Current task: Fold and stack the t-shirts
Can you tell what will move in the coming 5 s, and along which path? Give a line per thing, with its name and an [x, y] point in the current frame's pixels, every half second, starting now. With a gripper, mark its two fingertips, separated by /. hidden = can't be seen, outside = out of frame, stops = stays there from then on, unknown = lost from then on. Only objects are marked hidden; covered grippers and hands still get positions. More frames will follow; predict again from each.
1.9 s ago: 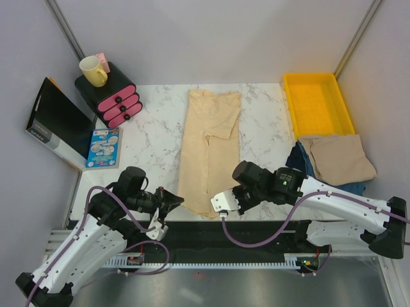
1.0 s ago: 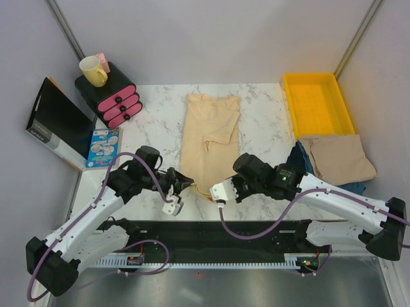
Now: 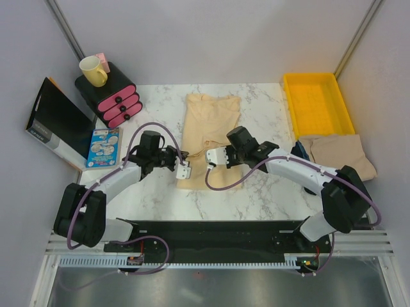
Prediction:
robot's left gripper: [188, 154]/[188, 154] [189, 143]/[189, 143] [188, 123]/[187, 141] [183, 144]/[181, 162] [187, 175]/[181, 191] [189, 178]/[182, 194] [191, 170]/[184, 186] [190, 171]/[184, 183] stops
robot's right gripper: [235, 151]/[235, 151] [233, 143]/[233, 143] [238, 136]/[239, 121] [237, 159]/[236, 144] [237, 196]/[233, 182] [233, 193]/[231, 179] [234, 193]/[232, 179] [231, 183]/[230, 169] [234, 184]/[232, 170] [232, 183]/[230, 170] [223, 159]/[223, 153]

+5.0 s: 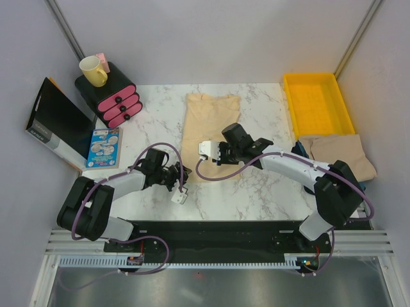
pale yellow t-shirt: [211, 140] [211, 140] [211, 140] [211, 140] [211, 140] [211, 140] [211, 141] [211, 147] [211, 155] [212, 164] [213, 163]
robot's left gripper: [192, 172]/[186, 182] [192, 171]/[187, 182] [193, 170]/[187, 181] [193, 171]/[188, 181] [193, 170]/[188, 181] [191, 173]/[188, 179] [188, 176]/[188, 176] [183, 182]/[183, 182] [178, 198]/[178, 198] [188, 169]/[188, 169] [189, 156]/[189, 156]
robot's right gripper: [223, 158]/[223, 155] [229, 169]/[229, 169] [232, 176]/[232, 174] [232, 168]/[232, 154] [235, 187]/[235, 171] [232, 183]/[232, 167] [233, 176]/[233, 176] [235, 188]/[235, 188] [236, 200]/[236, 200] [238, 176]/[238, 176] [235, 151]/[235, 151]

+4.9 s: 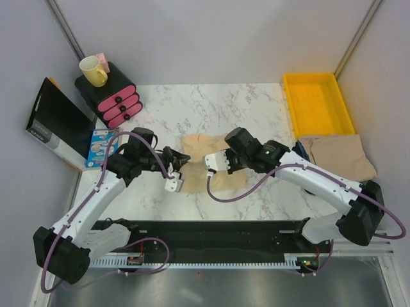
robot's left gripper: [190, 159]/[190, 159] [188, 155]/[188, 155] [188, 134]/[185, 151] [174, 115]/[178, 134] [178, 140]/[177, 158] [181, 127]/[179, 145] [188, 142]/[188, 142] [189, 151]/[189, 151] [186, 141]/[186, 141] [179, 112]/[182, 125] [199, 137]/[198, 150]
robot's right gripper: [236, 154]/[236, 154] [232, 147]/[232, 147] [230, 147]/[230, 133] [241, 135]/[245, 121] [243, 149]/[246, 133] [238, 144]/[239, 131] [228, 141]/[228, 141] [231, 147]/[231, 147] [234, 141]/[234, 141] [238, 128]/[249, 114] [243, 153]/[249, 151]

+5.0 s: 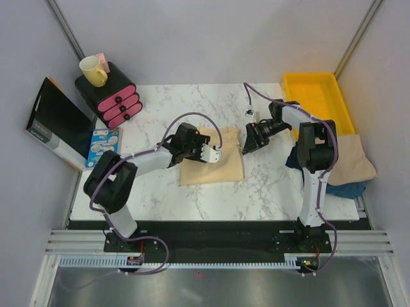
pale yellow t-shirt: [211, 157] [211, 156] [210, 155] [210, 155] [214, 153] [232, 151] [250, 151] [279, 152] [303, 156] [319, 153] [331, 152]
robot's left gripper: [199, 137]/[198, 150] [204, 130]/[202, 141] [200, 130]/[200, 141] [200, 131]/[200, 141] [198, 124]/[198, 132] [187, 127]/[188, 135] [182, 132]/[183, 140] [182, 131]/[183, 139] [183, 132]/[184, 140] [185, 131]/[185, 140] [186, 129]/[186, 137]
robot's right gripper: [243, 153]/[249, 151] [240, 153]/[244, 155] [231, 160]/[235, 161] [229, 161]/[230, 161] [234, 157]/[234, 157] [252, 149]/[252, 149] [272, 143]/[272, 143] [299, 141]/[299, 141] [324, 147]/[324, 147] [354, 147]/[354, 147] [369, 151]/[369, 151]

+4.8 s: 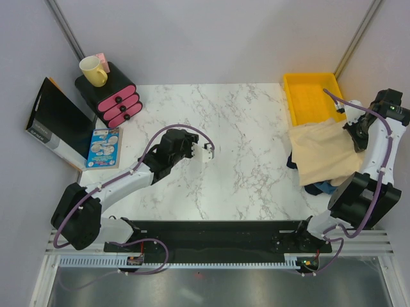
pale yellow t-shirt: [327, 152] [335, 152] [341, 153] [342, 155] [341, 156] [341, 156] [341, 155] [339, 156] stops
robot's left gripper: [185, 130]/[185, 139] [187, 129]/[188, 137] [189, 128]/[189, 137] [188, 129]/[189, 137] [188, 129]/[189, 138] [190, 129]/[190, 137] [191, 129]/[191, 138] [191, 128]/[191, 136] stops
robot's right gripper: [359, 149]/[359, 149] [374, 152]/[374, 152] [378, 155]/[378, 155] [360, 169]/[382, 162] [369, 152]/[394, 146] [351, 160]/[351, 160] [355, 156]/[355, 156] [353, 134]/[353, 134] [334, 140]/[334, 140] [338, 130]/[338, 130] [328, 157]/[328, 157]

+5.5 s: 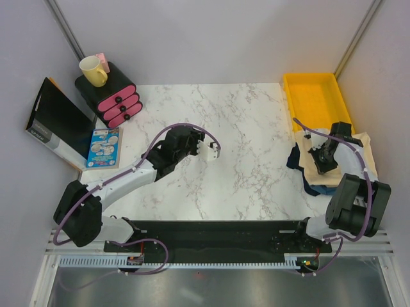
robot's left gripper: [191, 126]/[191, 135] [188, 126]/[189, 135] [185, 128]/[186, 136] [184, 130]/[184, 138] [185, 131]/[185, 139] [182, 131]/[183, 140] [181, 125]/[192, 147] [176, 111]/[195, 130] [169, 103]/[191, 118] [168, 102]/[190, 114] [168, 97]/[190, 107]
robot's right gripper: [319, 172]/[319, 172] [333, 152]/[333, 152] [329, 171]/[329, 171] [331, 181]/[331, 181] [330, 184]/[330, 184] [337, 145]/[338, 145] [312, 131]/[333, 125] [282, 114]/[303, 105] [249, 122]/[268, 108] [244, 120]/[264, 108] [235, 117]/[255, 104]

